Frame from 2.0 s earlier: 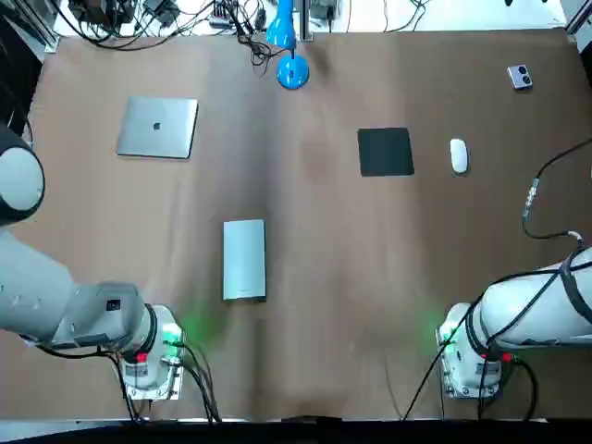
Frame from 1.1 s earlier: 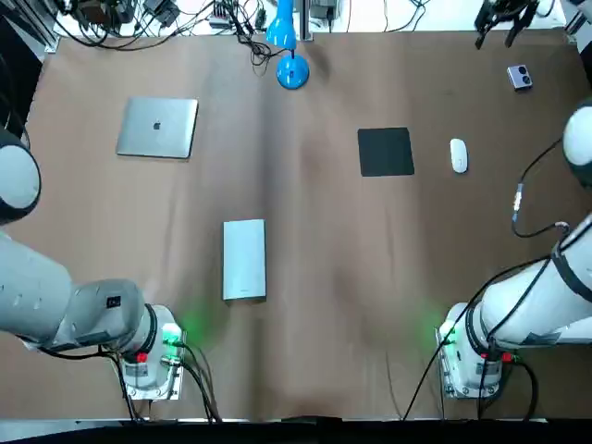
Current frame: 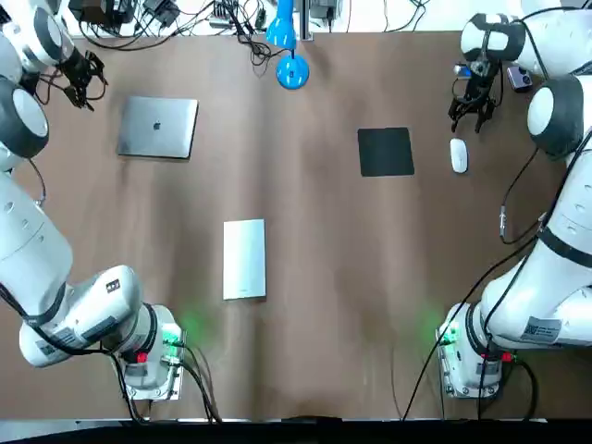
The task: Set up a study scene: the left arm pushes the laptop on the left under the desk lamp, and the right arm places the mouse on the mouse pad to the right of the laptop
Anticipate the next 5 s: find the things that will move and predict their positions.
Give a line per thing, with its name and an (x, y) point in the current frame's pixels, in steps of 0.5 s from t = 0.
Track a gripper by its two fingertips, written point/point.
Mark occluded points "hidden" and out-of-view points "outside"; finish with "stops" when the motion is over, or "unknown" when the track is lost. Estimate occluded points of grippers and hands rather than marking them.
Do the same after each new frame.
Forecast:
silver laptop: (157, 128) (157, 128) (157, 128) (157, 128) (161, 127) (170, 128) (185, 132) (202, 135) (220, 138) (237, 142) (256, 142)
white computer mouse: (459, 155) (459, 155) (459, 156) (460, 156) (428, 136) (396, 132) (390, 146) stops
left gripper: (92, 111)/(106, 84) (102, 122)/(111, 96) (109, 130)/(116, 104) (116, 136)/(122, 111) (122, 137)/(128, 111) (132, 139)/(138, 112) (146, 142)/(153, 114) (163, 145)/(169, 117) (181, 148)/(187, 120) (197, 152)/(204, 124) (216, 154)/(222, 127)
right gripper: (453, 131)/(477, 132) (451, 149)/(474, 151) (450, 154)/(472, 156) (450, 158)/(470, 160) (418, 136)/(439, 139) (385, 132)/(406, 134) (380, 146)/(400, 148) (379, 145)/(401, 147) (379, 138)/(403, 140) (385, 124)/(410, 127) (428, 52)/(457, 59)

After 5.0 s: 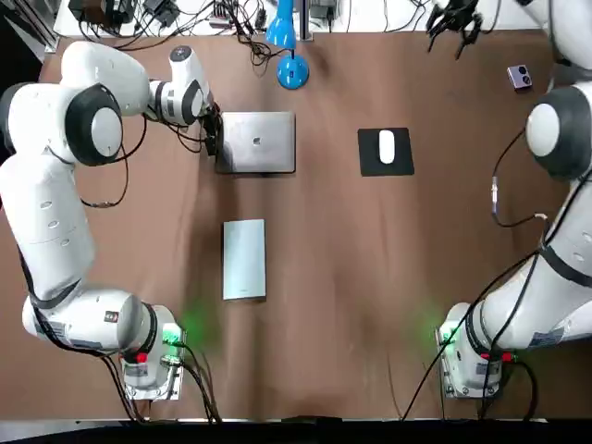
silver laptop: (256, 142) (270, 145) (290, 151) (298, 152) stops
left gripper: (216, 154)/(222, 127) (232, 159)/(235, 131) (252, 166)/(255, 138) (260, 166)/(264, 139) (244, 156)/(249, 131) (213, 138)/(221, 113) (179, 110)/(191, 86) (146, 75)/(163, 54) (113, 41)/(134, 22) outside outside
right gripper: (428, 52)/(457, 59) (462, 30)/(495, 28) (486, 10)/(522, 10) (511, 3)/(550, 4) (513, 7)/(552, 7) (511, 12)/(550, 12) (509, 13)/(547, 13) (507, 10)/(544, 10) (504, 7)/(541, 8) stops

